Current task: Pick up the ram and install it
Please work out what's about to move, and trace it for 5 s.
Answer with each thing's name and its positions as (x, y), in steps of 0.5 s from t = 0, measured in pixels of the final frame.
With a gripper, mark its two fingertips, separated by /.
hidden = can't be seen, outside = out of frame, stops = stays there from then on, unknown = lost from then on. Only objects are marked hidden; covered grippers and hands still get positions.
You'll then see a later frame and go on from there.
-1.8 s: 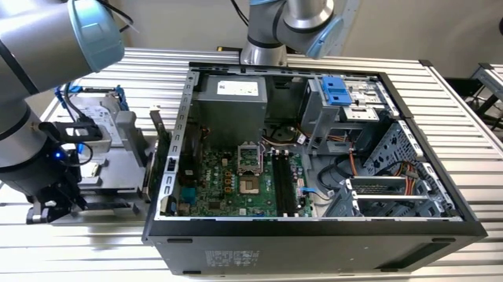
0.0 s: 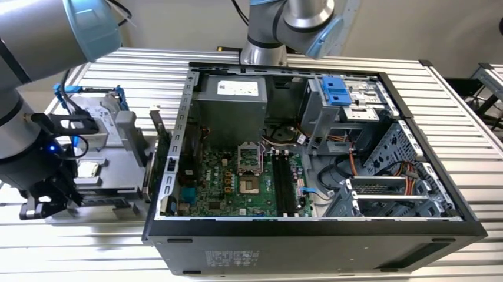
RAM stick: (88, 201) (87, 200) (85, 199) (84, 197) (82, 196) (81, 195) (80, 194) (79, 193) (78, 191) stops
gripper: (77, 205)/(77, 205) (76, 204)/(76, 204) (75, 203)/(75, 203) (74, 202)/(74, 202) (72, 200)/(72, 200) (71, 199)/(71, 199) (70, 197)/(70, 197) (68, 196)/(68, 196) (67, 195)/(67, 195) (65, 193)/(65, 193) (63, 191)/(63, 191)

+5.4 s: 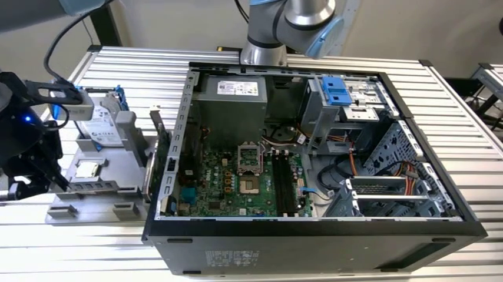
RAM stick: (75, 187) (73, 185) (72, 183) (71, 181) (69, 179) (67, 177) (65, 174) (63, 172) (62, 170) (59, 167) (55, 163)
gripper: (62, 190)/(62, 190) (60, 188)/(60, 188) (58, 185)/(58, 185) (56, 183)/(56, 183) (54, 181)/(54, 181) (52, 180)/(52, 180) (50, 178)/(50, 178) (49, 176)/(49, 176) (47, 174)/(47, 174) (43, 171)/(43, 171) (40, 167)/(40, 167)

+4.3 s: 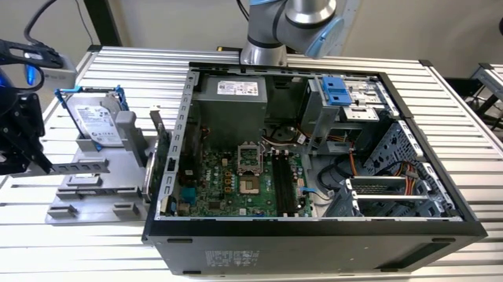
RAM stick: (61, 168) (57, 165) (53, 161) (49, 157) (46, 153) (44, 149) (42, 146) (38, 143) (34, 139) (30, 135) (31, 134)
gripper: (45, 172)/(45, 172) (41, 168)/(41, 168) (37, 164)/(37, 164) (33, 160)/(33, 160) (30, 156)/(30, 156) (25, 152)/(25, 152) (23, 149)/(23, 149) (20, 146)/(20, 146) (16, 141)/(16, 141) (11, 136)/(11, 136) (11, 136)/(11, 136)

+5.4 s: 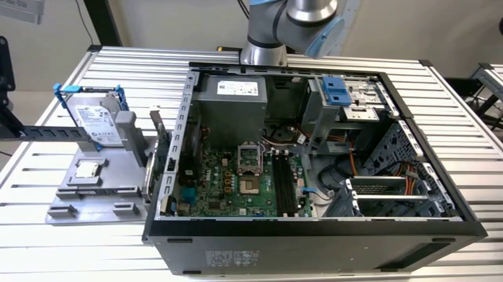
RAM stick: (33, 134) (46, 134) (53, 134) (58, 130) (64, 126) (72, 124) (80, 121) (89, 119) (94, 118) (96, 118) (100, 118)
gripper: (14, 136)/(14, 136) (29, 136)/(29, 136) (35, 136)/(35, 136) (40, 132)/(40, 132) (46, 127)/(46, 127) (53, 120)/(53, 120) (60, 118)/(60, 118) (73, 118)/(73, 118) (80, 118)/(80, 118) (82, 118)/(82, 118) (85, 118)/(85, 118)

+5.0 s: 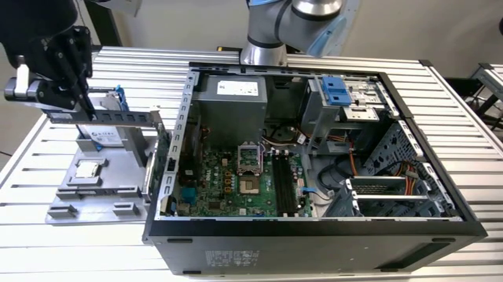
RAM stick: (100, 118) (111, 118) (121, 118) (132, 118) (142, 118) (152, 118) (163, 118) (175, 118) (187, 118) (199, 119) (213, 119)
gripper: (85, 118)/(85, 118) (97, 119)/(97, 119) (108, 119)/(108, 119) (121, 119)/(121, 119) (131, 119)/(131, 119) (140, 119)/(140, 119) (150, 119)/(150, 119) (162, 119)/(162, 119) (173, 119)/(173, 119) (187, 119)/(187, 119) (201, 119)/(201, 119)

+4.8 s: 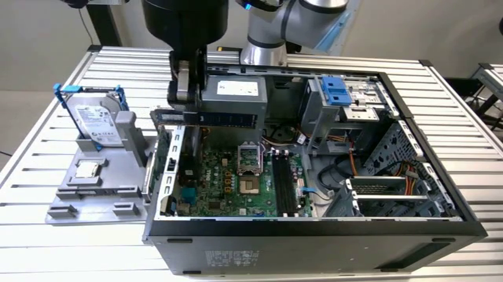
RAM stick: (207, 119) (223, 119) (239, 119) (252, 120) (266, 120) (278, 121) (291, 121) (302, 122) (311, 122) (317, 123) (322, 124)
gripper: (195, 119)/(195, 119) (210, 120)/(210, 120) (224, 120)/(224, 120) (238, 120)/(238, 120) (251, 120)/(251, 120) (263, 121)/(263, 121) (276, 121)/(276, 121) (288, 122)/(288, 122) (298, 122)/(298, 122) (305, 123)/(305, 123) (310, 123)/(310, 123)

